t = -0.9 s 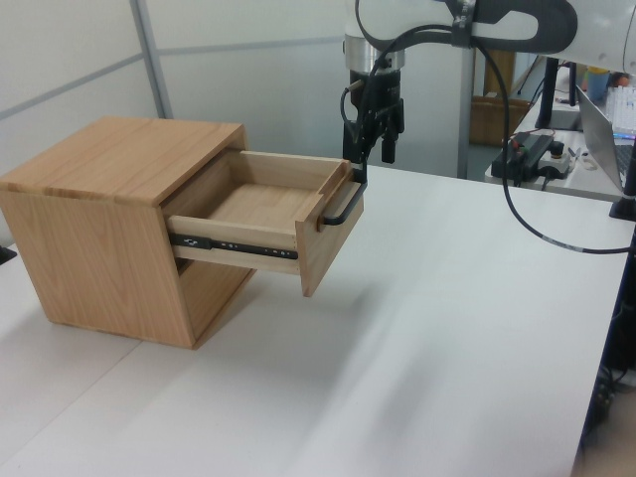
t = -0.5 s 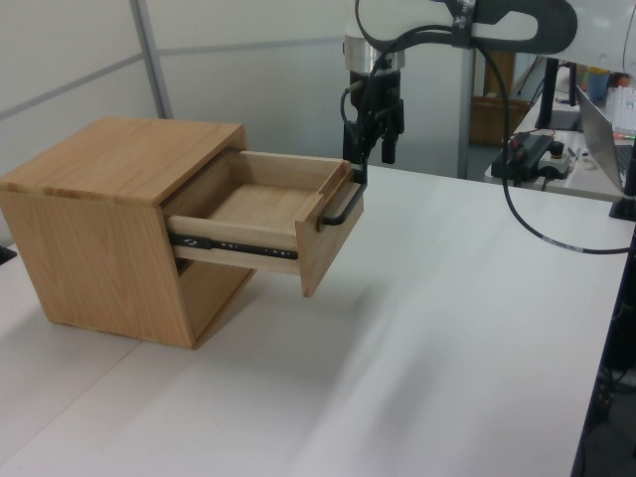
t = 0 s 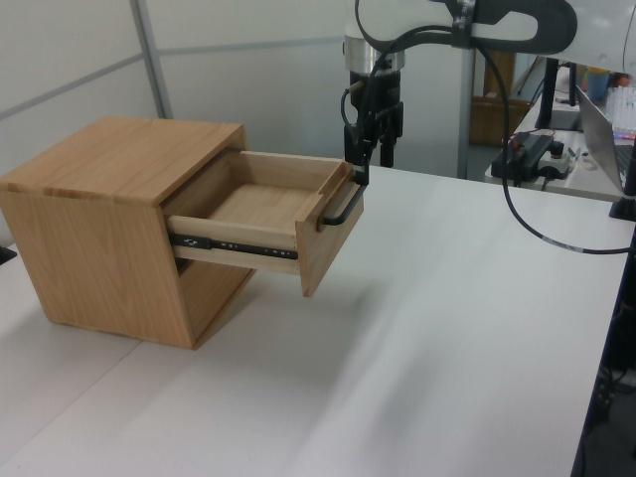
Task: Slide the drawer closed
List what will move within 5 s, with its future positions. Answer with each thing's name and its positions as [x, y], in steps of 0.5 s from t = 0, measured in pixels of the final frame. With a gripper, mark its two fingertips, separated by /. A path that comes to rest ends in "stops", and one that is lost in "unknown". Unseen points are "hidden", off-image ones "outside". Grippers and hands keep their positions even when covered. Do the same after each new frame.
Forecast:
wooden drawer with black handle: [266, 212] [266, 212] [266, 212] [264, 212] [236, 207] [203, 202] [181, 199] [162, 196] [153, 195] stops
gripper: [381, 169]/[359, 186] [375, 182]/[367, 190] [375, 196]/[375, 196] [357, 218]/[357, 218] [327, 218]/[326, 218] [288, 213]/[288, 213] [255, 230]/[254, 231] [230, 217]/[230, 217] [218, 210]/[218, 211] [255, 213]/[255, 213] [310, 209]/[309, 209]

